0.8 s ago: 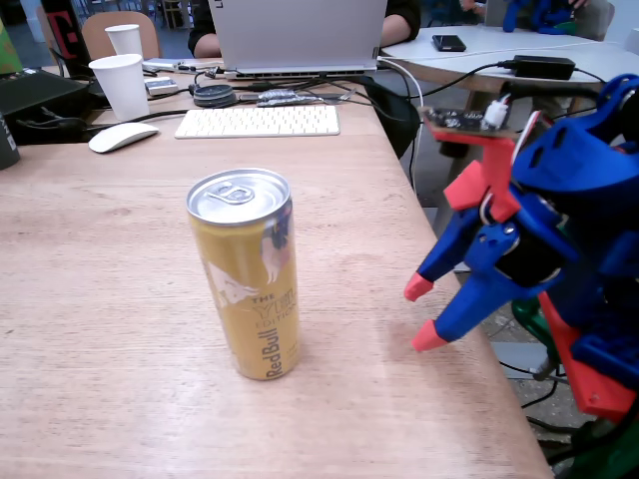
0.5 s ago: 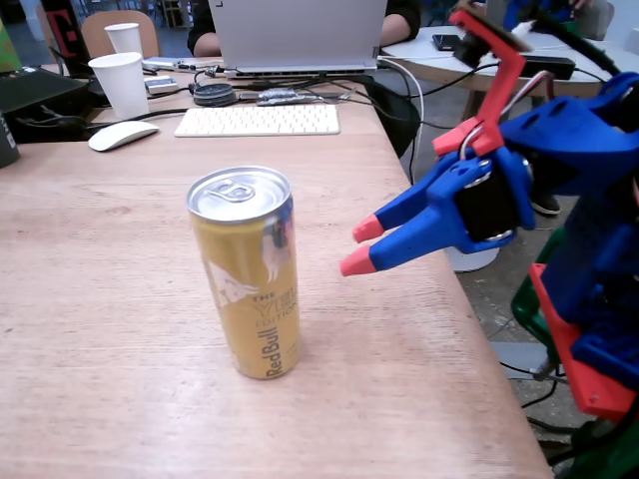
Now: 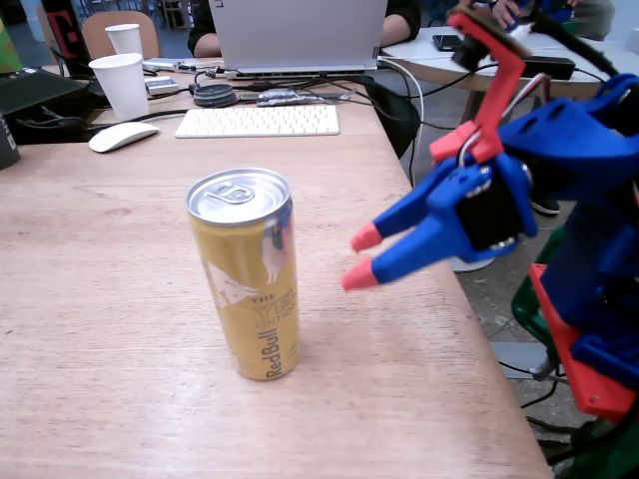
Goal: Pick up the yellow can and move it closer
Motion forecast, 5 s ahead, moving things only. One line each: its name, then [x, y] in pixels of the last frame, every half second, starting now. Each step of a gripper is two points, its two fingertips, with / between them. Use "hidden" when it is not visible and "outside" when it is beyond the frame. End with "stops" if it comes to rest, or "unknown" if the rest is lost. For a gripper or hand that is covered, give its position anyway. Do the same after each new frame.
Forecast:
yellow Red Bull can: [250, 275] [250, 275] [250, 275] [247, 275] [246, 275] [246, 275] [246, 275] [244, 280] [220, 284] [226, 294] [256, 274]
gripper: [351, 266]/[356, 260] [351, 323]/[351, 310] [347, 356]/[345, 341] [291, 293]/[294, 282] [291, 294]/[293, 280] [284, 268]/[296, 248] [246, 264]/[265, 245] [216, 295]/[237, 269] [173, 298]/[198, 271] [169, 301]/[187, 281] [203, 279]/[217, 260]

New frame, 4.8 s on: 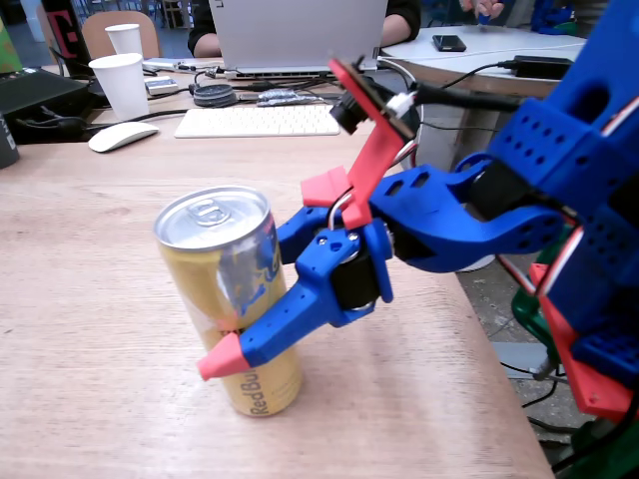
yellow Red Bull can: [235, 300] [288, 235] [339, 190] [373, 230] [377, 264] stops
gripper: [194, 312]/[208, 289] [237, 231]/[245, 212] [300, 189]/[308, 178] [336, 240]/[341, 223] [340, 261]/[343, 242] [340, 258]/[343, 239] [342, 264]/[345, 245] stops

